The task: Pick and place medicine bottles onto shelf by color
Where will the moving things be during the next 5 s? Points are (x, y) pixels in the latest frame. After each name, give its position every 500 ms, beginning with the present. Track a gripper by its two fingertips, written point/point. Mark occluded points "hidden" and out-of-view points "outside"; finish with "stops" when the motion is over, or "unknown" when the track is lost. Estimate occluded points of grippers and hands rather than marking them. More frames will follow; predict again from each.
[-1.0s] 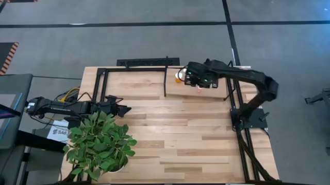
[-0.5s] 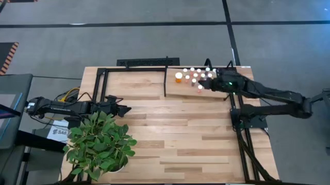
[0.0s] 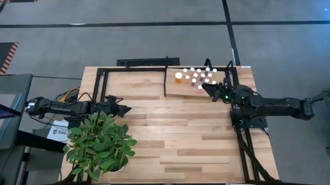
robot's left gripper: (127, 107)/(131, 108) (127, 107)/(131, 108) (127, 107)/(131, 108) (127, 107)/(131, 108) (127, 107)/(131, 108) (127, 107)/(131, 108) (127, 103)/(131, 107) (122, 93)/(128, 98) (118, 86)/(123, 91) stops
robot's right gripper: (201, 85)/(202, 83) (209, 92)/(208, 89) (206, 97)/(206, 95) (204, 100)/(204, 99) stops

